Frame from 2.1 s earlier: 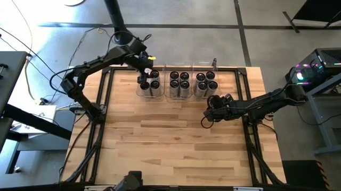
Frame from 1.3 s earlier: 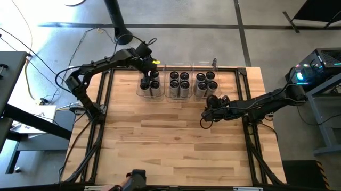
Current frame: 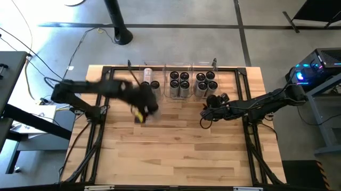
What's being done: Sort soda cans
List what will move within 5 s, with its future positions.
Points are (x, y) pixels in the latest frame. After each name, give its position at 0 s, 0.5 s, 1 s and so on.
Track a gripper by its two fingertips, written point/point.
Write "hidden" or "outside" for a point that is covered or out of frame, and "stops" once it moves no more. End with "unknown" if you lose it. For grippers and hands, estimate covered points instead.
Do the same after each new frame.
silver soda can with black top: (153, 113) (156, 117) (159, 120) (161, 124) stops
silver soda can with black top: (148, 76) (148, 76) (148, 76) (148, 76) (148, 76) (148, 76) (148, 76) (148, 75) (150, 67) (149, 58) (144, 73)
robot's left gripper: (154, 102)/(153, 111) (161, 116)/(161, 125) (158, 114)/(157, 126) (142, 63)/(150, 72) (144, 64)/(152, 69) (143, 70)/(151, 74) (143, 73)/(151, 77) (146, 73)/(152, 77) (148, 56)/(155, 61) (151, 47)/(156, 55) (146, 58)/(151, 66)
robot's right gripper: (203, 104)/(209, 99) (200, 107)/(206, 101) (199, 107)/(205, 101) (197, 96)/(204, 91) (200, 88)/(207, 84) (200, 89)/(207, 84) (199, 91)/(206, 86) (199, 91)/(205, 87) (199, 91)/(206, 86) (200, 91)/(207, 86) (195, 99)/(200, 91)

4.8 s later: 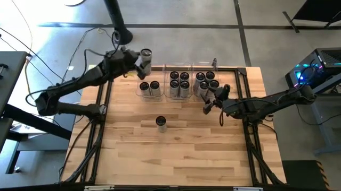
silver soda can with black top: (146, 62) (142, 91) (134, 127) (137, 125) (139, 126) (139, 130) (139, 131) (139, 107) (139, 84) (141, 66) (148, 69)
robot's left gripper: (144, 53)/(149, 60) (142, 80)/(145, 90) (135, 118)/(136, 128) (136, 119)/(139, 128) (137, 120)/(141, 129) (138, 123)/(142, 134) (138, 122)/(141, 134) (142, 123)/(144, 133) (145, 107)/(149, 117) (138, 51)/(143, 58) (156, 57)/(159, 63)
robot's right gripper: (200, 93)/(207, 87) (190, 109)/(193, 99) (185, 127)/(187, 117) (183, 128)/(185, 118) stops

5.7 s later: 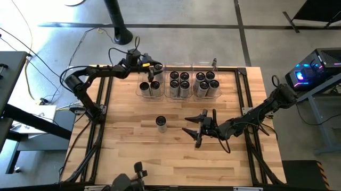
robot's left gripper: (161, 64)/(163, 71) (160, 64)/(163, 72) (159, 63)/(162, 71) (159, 63)/(161, 72) (155, 67)/(157, 78) (150, 110)/(149, 124) (151, 123)/(149, 136) (157, 121)/(158, 134) (162, 119)/(163, 131) (165, 115)/(166, 128) (167, 116)/(167, 129)

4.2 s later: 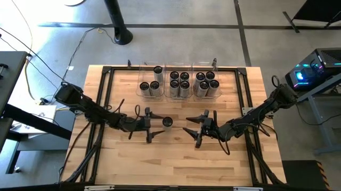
silver soda can with black top: (168, 125) (168, 124) (168, 124) (170, 124) (166, 123) (146, 87) (142, 67) (144, 69) (146, 76) stops
robot's left gripper: (164, 119)/(165, 131) (166, 116)/(166, 128) (167, 116)/(167, 128) (173, 118)/(173, 131) (171, 120)/(170, 130) (144, 82)/(150, 92) (138, 56)/(145, 62) (142, 60)/(148, 66) (144, 68)/(149, 74) stops

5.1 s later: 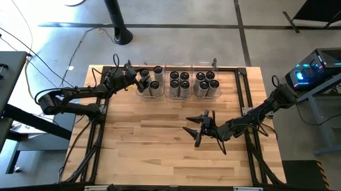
robot's left gripper: (144, 69)/(149, 76) (143, 67)/(149, 74) (140, 65)/(146, 71) (143, 67)/(148, 74) (144, 69)/(149, 76) (140, 64)/(146, 72) (142, 59)/(148, 66) (151, 57)/(156, 62) (142, 71)/(145, 77) (129, 83)/(131, 89) (127, 85)/(129, 91)
robot's right gripper: (183, 127)/(186, 119) (183, 127)/(186, 119) (182, 124)/(186, 116) (182, 124)/(186, 116) (182, 125)/(186, 117) (182, 125)/(186, 117) (182, 125)/(186, 117) (182, 123)/(186, 116) (196, 129)/(198, 119) (204, 100)/(205, 98) (214, 104)/(214, 104)

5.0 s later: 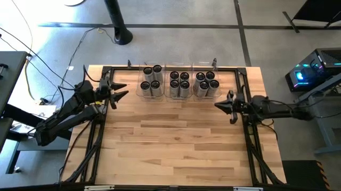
robot's left gripper: (127, 85)/(129, 91) (130, 88)/(131, 94) (133, 97)/(133, 104) (135, 103)/(135, 109) (135, 108)/(134, 115) (135, 112)/(133, 118) stops
robot's right gripper: (214, 104)/(214, 104) (216, 109)/(216, 109) (213, 108)/(213, 108) (213, 108)/(213, 108) (213, 108)/(213, 108) (213, 108)/(213, 108) (213, 108)/(213, 108) (216, 123)/(216, 122) (214, 112)/(214, 112) stops

